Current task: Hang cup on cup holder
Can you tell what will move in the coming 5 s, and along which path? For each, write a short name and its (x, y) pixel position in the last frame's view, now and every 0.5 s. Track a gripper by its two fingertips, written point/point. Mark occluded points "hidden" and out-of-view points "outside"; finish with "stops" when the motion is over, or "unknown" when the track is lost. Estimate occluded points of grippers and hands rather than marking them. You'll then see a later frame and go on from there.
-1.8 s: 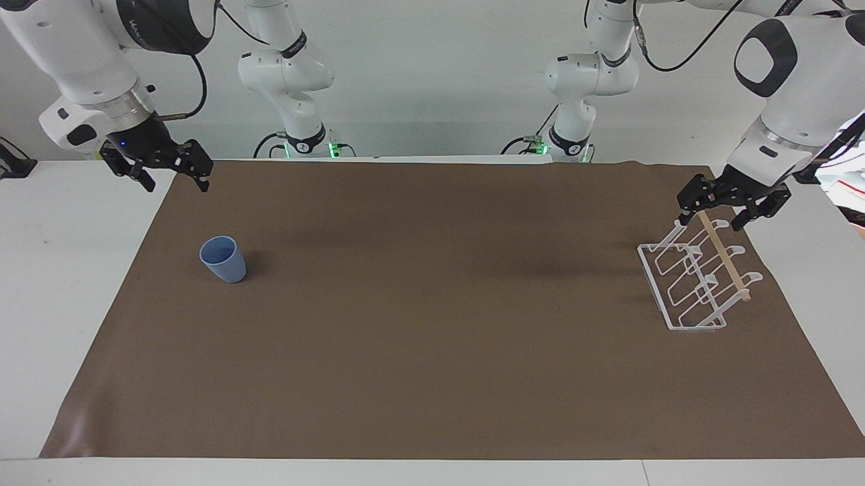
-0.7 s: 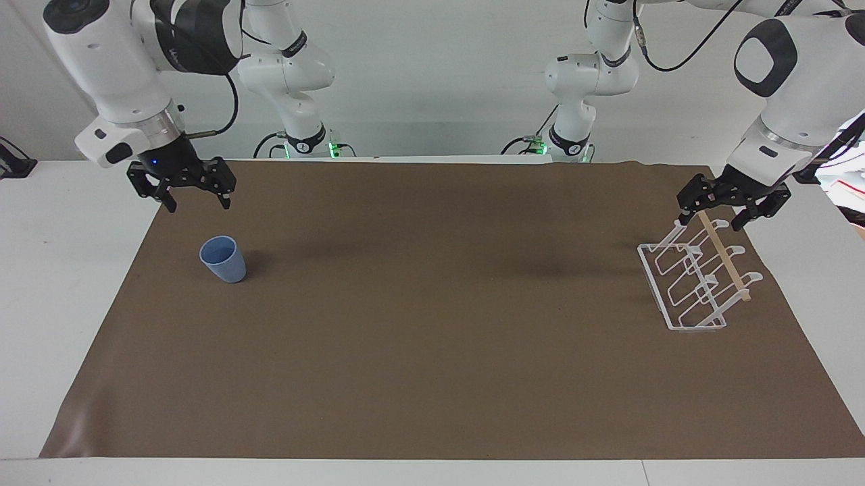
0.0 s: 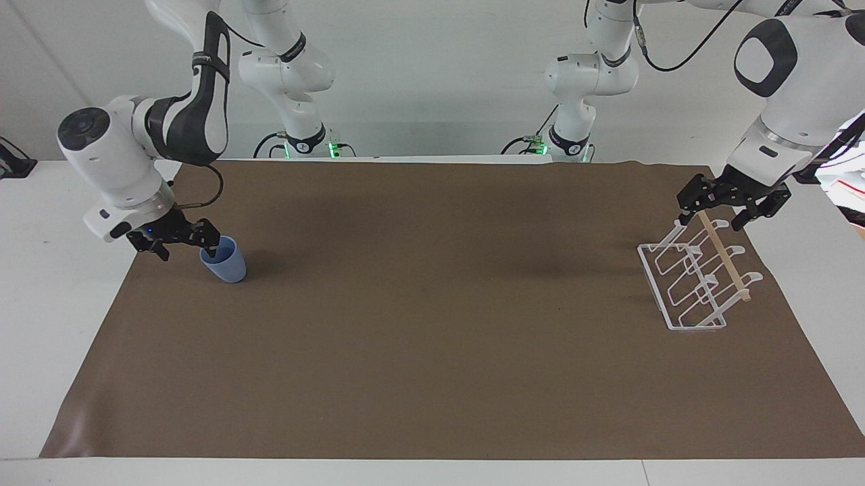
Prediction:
blue plastic cup: (223, 259) (223, 259) (223, 259) (223, 259) (265, 238) (324, 211) (421, 178) (467, 177) stops
robot's left gripper: (685, 221)/(735, 226) (685, 221)/(734, 226) (681, 214)/(725, 211) (680, 209)/(722, 202) (680, 206)/(723, 199) (662, 210)/(697, 194) (596, 222)/(609, 192) (532, 204)/(531, 168) (496, 193)/(497, 157) (473, 194)/(475, 161) (469, 201)/(470, 168)
robot's right gripper: (170, 258)/(213, 254) (181, 256)/(221, 251) (180, 258)/(219, 253) (200, 261)/(216, 259) (219, 258)/(221, 258) (311, 219)/(313, 218) (408, 186)/(409, 185) (457, 183)/(458, 182) stops

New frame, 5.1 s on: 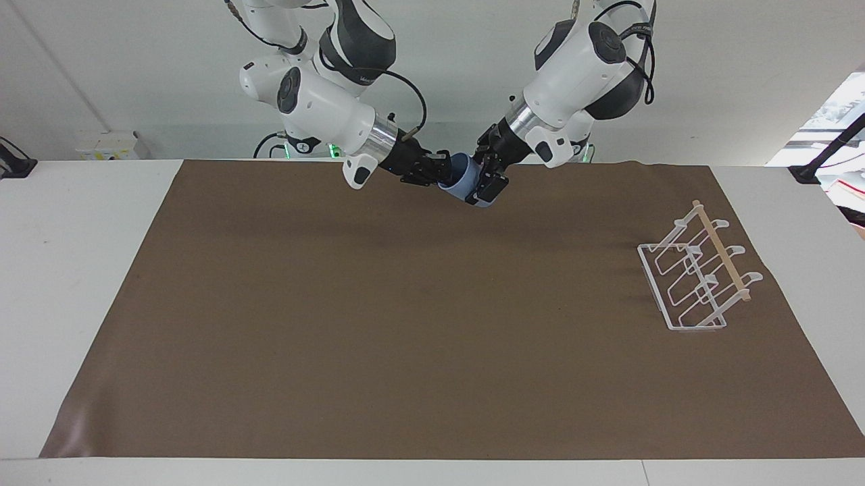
blue plastic cup: (469, 180) (468, 181) (465, 182) (460, 181) (466, 185) (509, 204) (608, 223) (700, 238) (724, 250) (726, 256) (724, 263)
robot's left gripper: (469, 201)/(470, 168) (476, 207)/(473, 173) (474, 206)/(473, 181) (470, 204)/(471, 180) (476, 207)/(476, 182) (515, 225)/(514, 201) (622, 241)/(623, 216) (709, 256)/(715, 223) (740, 268)/(734, 234) (742, 269)/(734, 236) (737, 279)/(729, 247)
robot's right gripper: (455, 185)/(457, 185) (455, 185)/(457, 185) (453, 189)/(455, 188) (452, 188)/(460, 185) (435, 188)/(465, 177) (359, 191)/(394, 182) (262, 187)/(306, 186) (158, 169)/(207, 173) (149, 170)/(198, 173) (142, 178)/(192, 182) (141, 178)/(191, 182)

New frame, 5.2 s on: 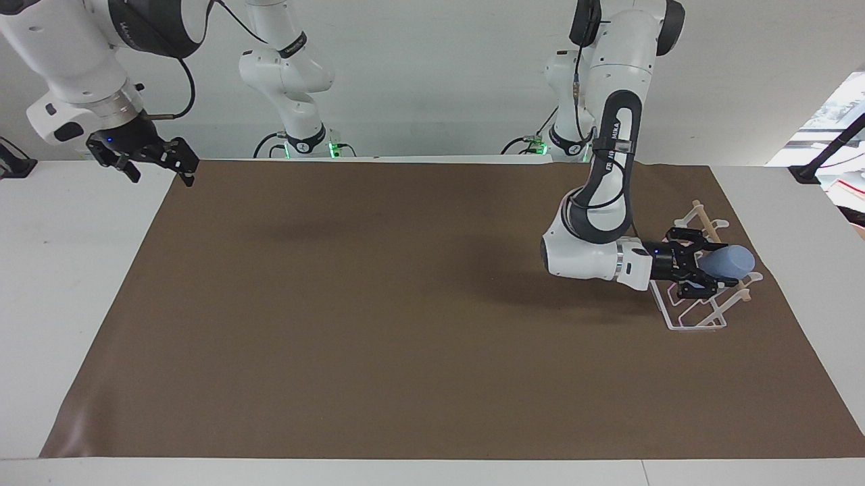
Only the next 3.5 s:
blue plastic cup: (722, 267) (715, 276) (701, 285) (693, 289) stops
robot's left gripper: (737, 280)/(729, 249) (735, 283)/(726, 249) (730, 286)/(719, 246) (714, 283)/(697, 245) (700, 257)/(692, 216) (667, 244)/(686, 208) (675, 222)/(715, 205) (671, 200)/(716, 200)

